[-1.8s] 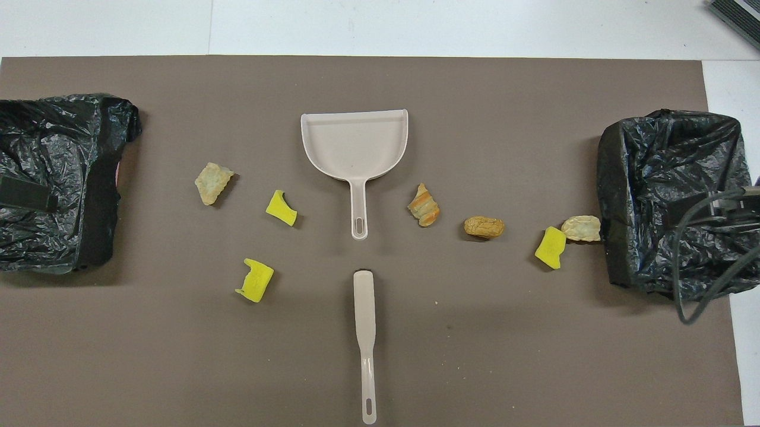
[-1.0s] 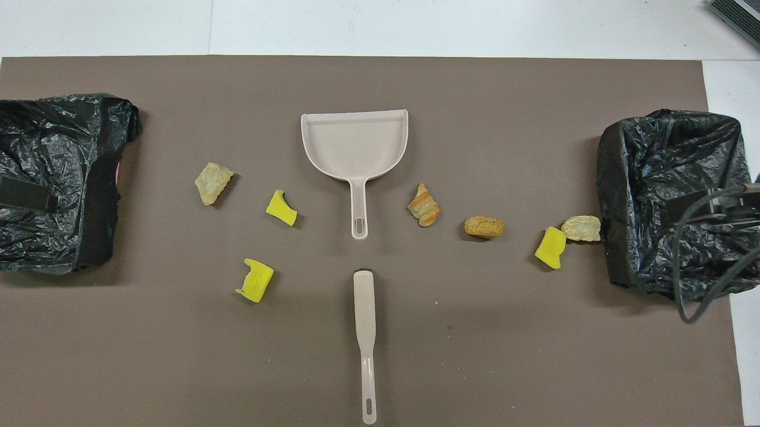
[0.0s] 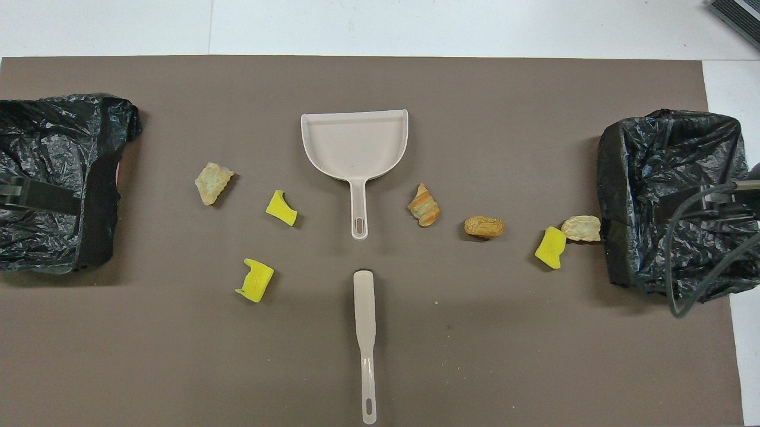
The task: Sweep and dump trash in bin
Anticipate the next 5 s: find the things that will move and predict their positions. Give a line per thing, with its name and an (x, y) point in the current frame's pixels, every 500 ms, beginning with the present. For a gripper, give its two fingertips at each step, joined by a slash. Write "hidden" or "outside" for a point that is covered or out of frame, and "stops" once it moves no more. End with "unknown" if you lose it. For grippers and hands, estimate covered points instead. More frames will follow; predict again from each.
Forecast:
beige hand brush: (366, 342) (366, 342) (366, 342) (366, 342) (366, 342) (366, 342) (366, 342) (366, 342) (367, 341) (353, 333) (325, 314)
robot's left gripper: (74, 206)/(2, 198) (160, 245)/(93, 226) (244, 293)/(182, 279) (312, 312)/(255, 304) (365, 348)/(314, 343) (387, 368)/(341, 367) (386, 376)/(348, 375) (386, 382)/(354, 382) (381, 392)/(361, 391) (371, 388)/(358, 388) (336, 366)/(322, 367)
robot's right gripper: (728, 215)/(660, 215) (714, 216)/(648, 217) (660, 200)/(599, 205) (582, 174)/(528, 178) (490, 163)/(439, 164) (423, 168)/(377, 168) (376, 192)/(331, 192) (379, 197)/(342, 197) (373, 202)/(350, 202) (373, 207)/(353, 208) (387, 206)/(373, 212)

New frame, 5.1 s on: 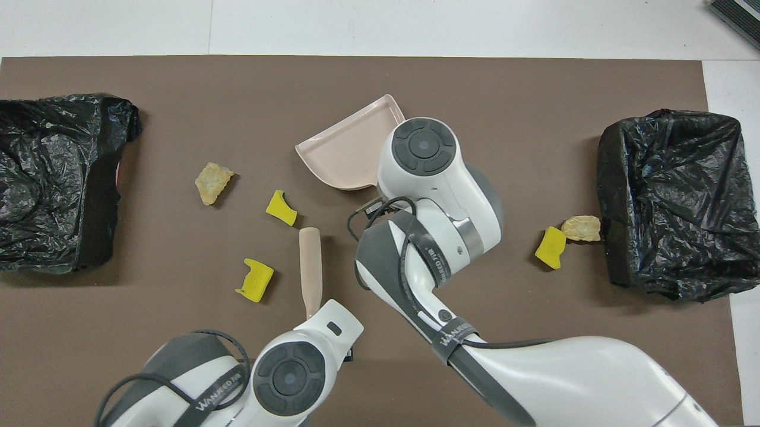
beige dustpan: (363, 152) (394, 166) (394, 216) (390, 236) (394, 245) (394, 250) (387, 253) (380, 254) stops
beige hand brush: (312, 300) (246, 223) (181, 174) (167, 181) (211, 205) (265, 233) (312, 265) (318, 283) (283, 280) (238, 291) (218, 311)
pale bread chunk with striped crust: (214, 183) (214, 183) (214, 183) (225, 186) (251, 195) (295, 215) (341, 248) (360, 268) stops
small curved yellow sponge piece: (281, 209) (281, 209) (281, 209) (282, 209) (282, 209) (313, 224) (351, 266) (360, 295) stops
robot's left gripper: (324, 351)/(310, 352) (250, 268)/(235, 269) (179, 222)/(165, 221) (153, 227)/(139, 225) (182, 249)/(170, 246) (249, 277)/(238, 271) (309, 313)/(297, 307) (315, 333)/(302, 329) (301, 329)/(286, 328) (244, 337)/(229, 339) (226, 359)/(211, 362)
robot's right gripper: (400, 200)/(387, 206) (457, 205)/(445, 216) (458, 235)/(450, 249) (457, 245)/(453, 260) (460, 249)/(457, 264) (463, 250)/(462, 265) (445, 249)/(444, 264) stops

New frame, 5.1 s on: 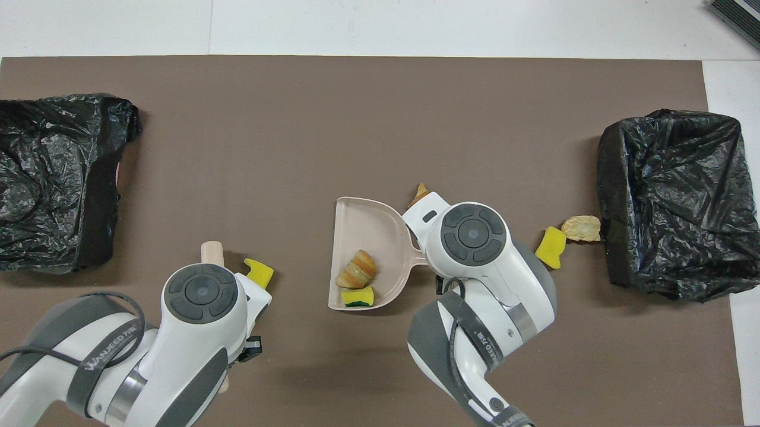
beige dustpan: (379, 254) (379, 254) (375, 255) (375, 255) (375, 255) (375, 255) (375, 255) (374, 252) (400, 233) (446, 215) (525, 204)
beige hand brush: (216, 313) (257, 310) (306, 304) (341, 304) (350, 304) (348, 304) (346, 306) (321, 306) (317, 332) (346, 355) (354, 363)
pale bread chunk with striped crust: (357, 269) (357, 269) (360, 270) (378, 267) (380, 266) (379, 266) (378, 266) (378, 262) (403, 244) (448, 226) (525, 215)
small curved yellow sponge piece: (359, 297) (358, 297) (360, 297) (376, 291) (376, 291) (375, 291) (374, 291) (373, 286) (400, 270) (447, 253) (529, 243)
notched yellow and green sponge piece: (255, 280) (278, 277) (328, 270) (358, 268) (361, 263) (358, 262) (354, 260) (349, 255) (374, 237) (418, 219) (495, 209)
robot's left gripper: (227, 360)/(212, 362) (266, 356)/(252, 358) (317, 352)/(304, 353) (352, 355)/(338, 355) (359, 353)/(345, 354) (357, 358)/(342, 358) (356, 361)/(341, 361) (330, 358)/(314, 359) (324, 384)/(309, 385) (360, 412)/(346, 413) (365, 419)/(351, 420)
robot's right gripper: (442, 249)/(441, 265) (442, 250)/(441, 265) (439, 250)/(438, 266) (439, 251)/(438, 266) (439, 251)/(438, 266) (439, 251)/(438, 266) (439, 251)/(438, 266) (439, 247)/(438, 263) (471, 227)/(470, 243) (518, 204)/(518, 220) (604, 187)/(605, 204)

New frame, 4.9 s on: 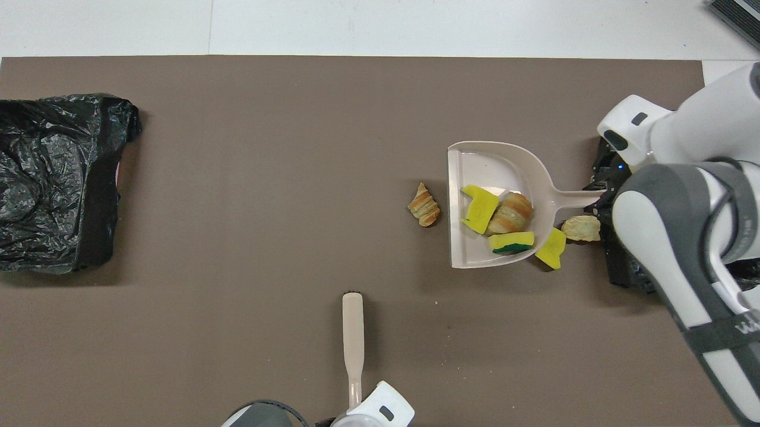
beige dustpan: (509, 204) (583, 205) (662, 203) (724, 201) (755, 195) (758, 181) (758, 181) (751, 175) (715, 161) (664, 134) (602, 118)
pale bread chunk with striped crust: (509, 215) (584, 215) (664, 212) (728, 207) (749, 203) (697, 200) (688, 222) (680, 221) (666, 233) (659, 239) (658, 238)
small curved yellow sponge piece: (512, 242) (590, 244) (669, 242) (734, 238) (755, 233) (718, 220) (688, 249) stops
notched yellow and green sponge piece: (479, 209) (553, 211) (631, 208) (692, 203) (719, 197) (680, 183) (666, 189) (666, 189) hidden (666, 189) (666, 189)
robot's left gripper: (365, 419)/(351, 420) (365, 421)/(352, 422) (374, 405)/(345, 408) (370, 349)/(323, 350) (310, 264)/(258, 264) (213, 215)/(151, 214) (118, 210)/(48, 202) (103, 194)/(33, 183) (92, 201)/(24, 184) (89, 219)/(22, 201) (90, 220)/(22, 201)
robot's right gripper: (585, 190)/(587, 207) (668, 185)/(671, 202) outside outside outside outside outside outside outside outside (674, 171)/(658, 181)

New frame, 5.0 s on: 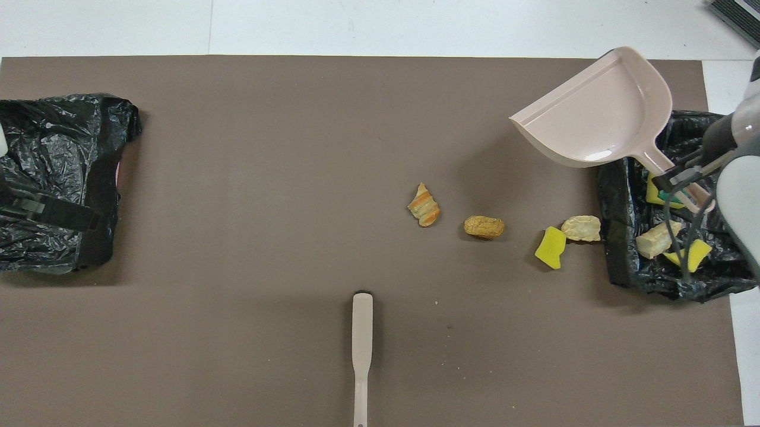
beige dustpan: (606, 117) (536, 136) (434, 155) (386, 172) (357, 184) (355, 190) stops
robot's left gripper: (90, 220)/(22, 201) (90, 220)/(22, 201) (89, 220)/(22, 202) (89, 220)/(21, 202) (89, 220)/(22, 202) (89, 221)/(22, 202) (92, 221)/(26, 202) (182, 204)/(122, 185) (288, 207)/(237, 193) (343, 222)/(298, 213) (356, 234)/(314, 228)
robot's right gripper: (680, 170)/(664, 180) (579, 198)/(561, 202) (451, 221)/(433, 222) (392, 234)/(375, 235) (357, 244)/(341, 243) (370, 244)/(330, 241) (387, 278)/(337, 274) (380, 351)/(331, 346) (392, 398)/(345, 396) (382, 412)/(349, 411) (371, 406)/(358, 406)

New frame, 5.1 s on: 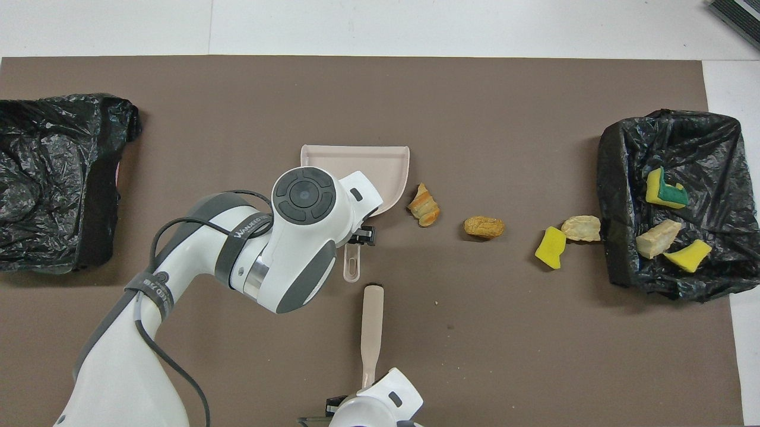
beige dustpan: (355, 190) (355, 190) (355, 190) (358, 188) (358, 192) (358, 199) (350, 203) (345, 213) (355, 231) (359, 239) (361, 240)
beige hand brush: (369, 356) (412, 336) (469, 305) (575, 265) (605, 250) (601, 254) (567, 256) (501, 257) (523, 266) (527, 289) (505, 284)
golden oval bread piece: (483, 227) (483, 227) (483, 227) (483, 227) (483, 227) (483, 227) (482, 226) (459, 225) (450, 226) (446, 227) (441, 225)
yellow sponge piece: (551, 248) (551, 248) (551, 248) (551, 248) (551, 248) (551, 248) (543, 250) (482, 270) (482, 270) (482, 270) (473, 269)
pale oval bread piece: (582, 228) (582, 228) (582, 228) (582, 228) (583, 228) (588, 228) (566, 228) (495, 231) (486, 233) (483, 234) (477, 228)
robot's left gripper: (360, 237)/(318, 231) (366, 240)/(325, 234) (368, 247)/(332, 242) (357, 243)/(343, 241) (343, 252)/(328, 247) (319, 250)/(307, 240) (295, 242)/(287, 229) (283, 240)/(278, 226) (291, 257)/(288, 242) stops
robot's right gripper: (374, 400)/(361, 400) (409, 380)/(396, 377) (470, 351)/(455, 348) (592, 299)/(576, 298) (627, 281)/(612, 282) (616, 286)/(602, 287) (579, 287)/(566, 288) (508, 292)/(495, 293) (534, 293)/(520, 293) (536, 334)/(522, 331) (512, 321)/(499, 319)

